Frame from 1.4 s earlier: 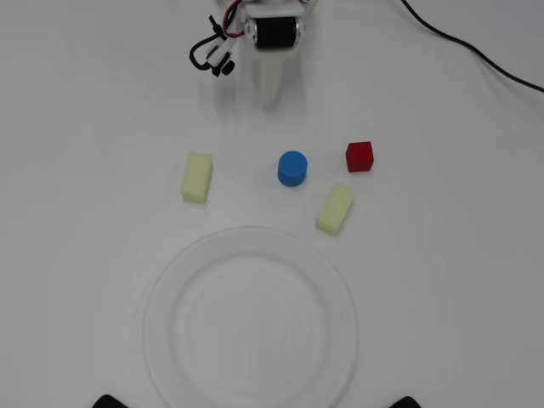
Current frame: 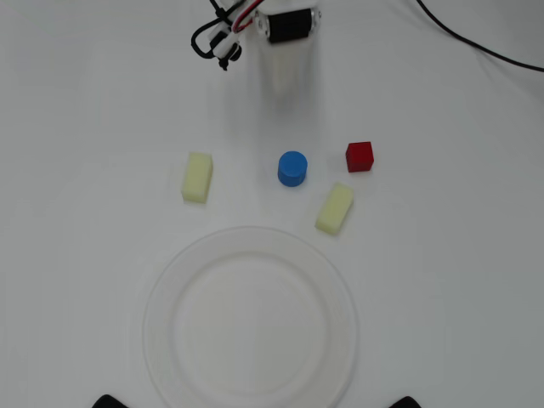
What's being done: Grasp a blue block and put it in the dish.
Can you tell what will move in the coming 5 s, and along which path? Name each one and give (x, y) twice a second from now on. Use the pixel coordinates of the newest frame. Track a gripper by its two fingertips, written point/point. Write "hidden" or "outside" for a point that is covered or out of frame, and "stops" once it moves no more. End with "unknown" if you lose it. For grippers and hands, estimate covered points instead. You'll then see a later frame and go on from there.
blue cylindrical block: (292, 168) (292, 168) (292, 168) (290, 164) (282, 161) (276, 164) (272, 212) (268, 285) (259, 295) (258, 307) (258, 307)
gripper: (277, 75)/(280, 87) (302, 111)/(316, 170) (292, 143)/(303, 204) (290, 149)/(299, 195) (293, 152)/(296, 163) (276, 164)/(282, 168) (280, 221)/(285, 227) (270, 291)/(274, 300) (262, 290)/(271, 314) (255, 241)/(270, 318) (252, 113)/(264, 187)

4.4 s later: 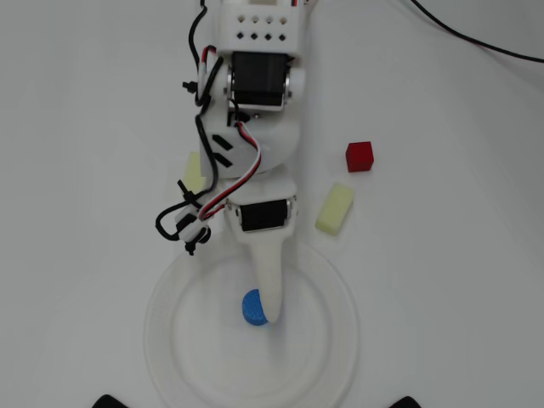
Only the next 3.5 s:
gripper: (253, 260)/(267, 328) (255, 131)/(269, 209) (257, 86)/(268, 141) (252, 101)/(260, 145) (259, 95)/(260, 97) (261, 92)/(261, 92) stops

